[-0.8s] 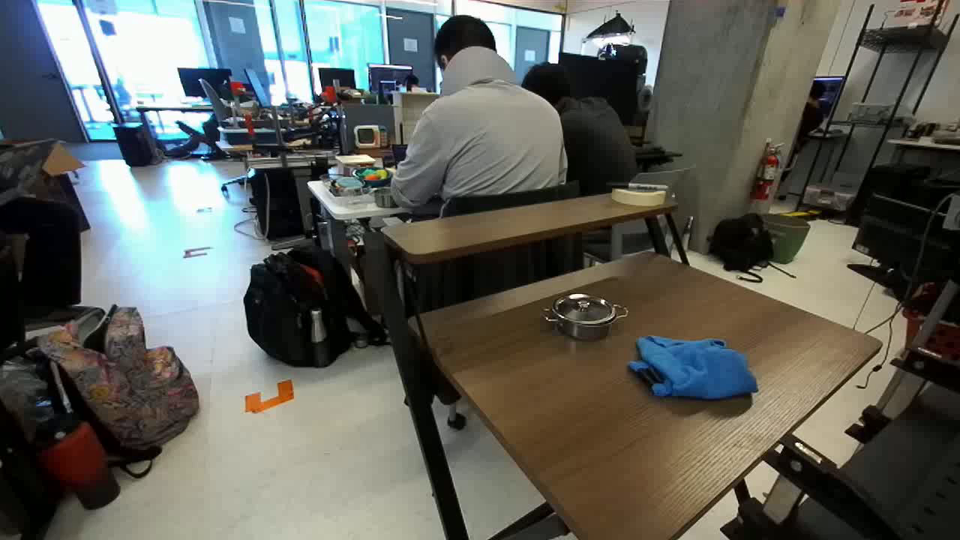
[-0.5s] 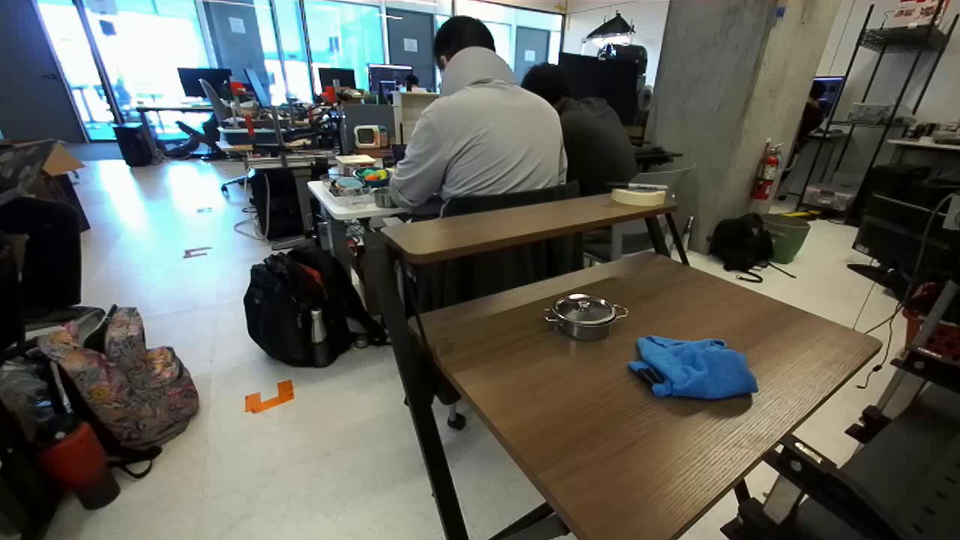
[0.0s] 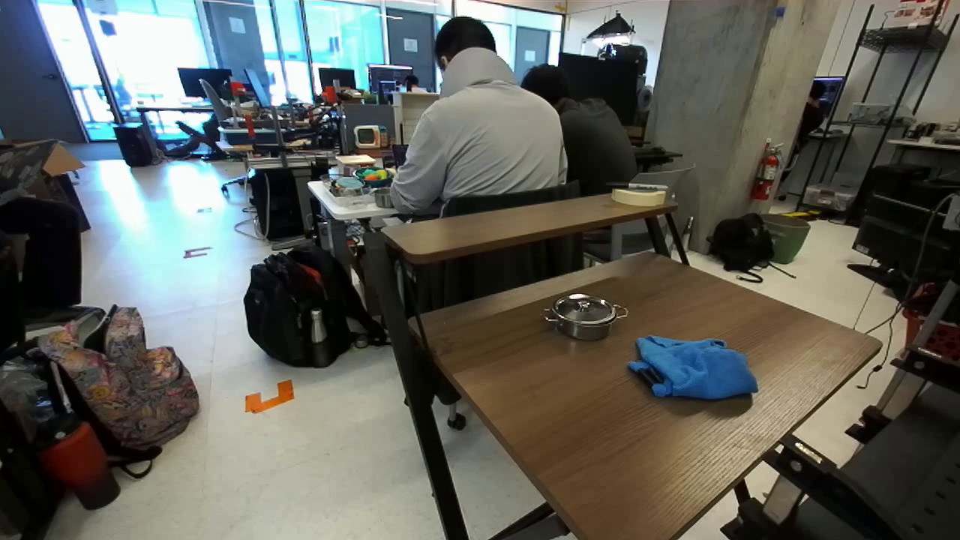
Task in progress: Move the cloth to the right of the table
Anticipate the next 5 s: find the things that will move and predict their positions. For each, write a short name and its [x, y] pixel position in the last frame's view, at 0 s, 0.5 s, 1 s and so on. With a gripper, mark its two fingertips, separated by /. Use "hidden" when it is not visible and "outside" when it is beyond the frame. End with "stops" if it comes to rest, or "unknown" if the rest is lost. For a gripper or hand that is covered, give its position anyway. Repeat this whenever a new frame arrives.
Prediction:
blue cloth: [694, 368] [694, 368] [694, 368] [694, 368] [694, 368] [694, 368] [694, 368] [694, 368] [694, 368] [694, 364] [690, 348]
gripper: outside outside/[940, 90] [914, 203]/[849, 232] [858, 273]/[805, 306] [795, 311]/[752, 344] [784, 316]/[742, 348] [769, 325]/[728, 355] [749, 333]/[709, 359] [728, 348]/[686, 372] [721, 359]/[679, 383] [715, 348]/[673, 369]

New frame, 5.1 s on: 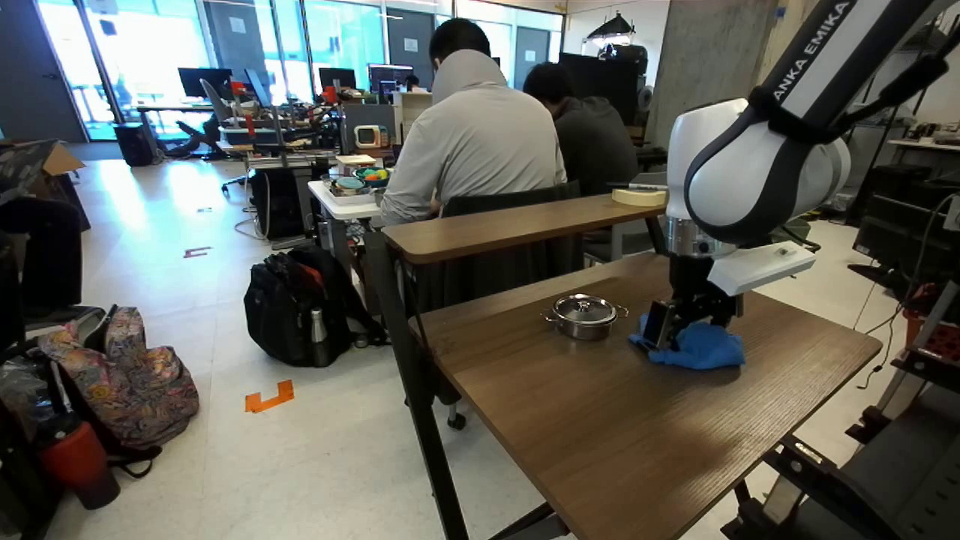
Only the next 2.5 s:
blue cloth: [689, 342] [708, 322] [730, 310] [735, 310] stops
gripper: [715, 343]/[673, 362] [734, 323]/[692, 335] [757, 320]/[714, 328] [767, 316]/[723, 323] [788, 301]/[745, 308] [818, 300]/[777, 311]

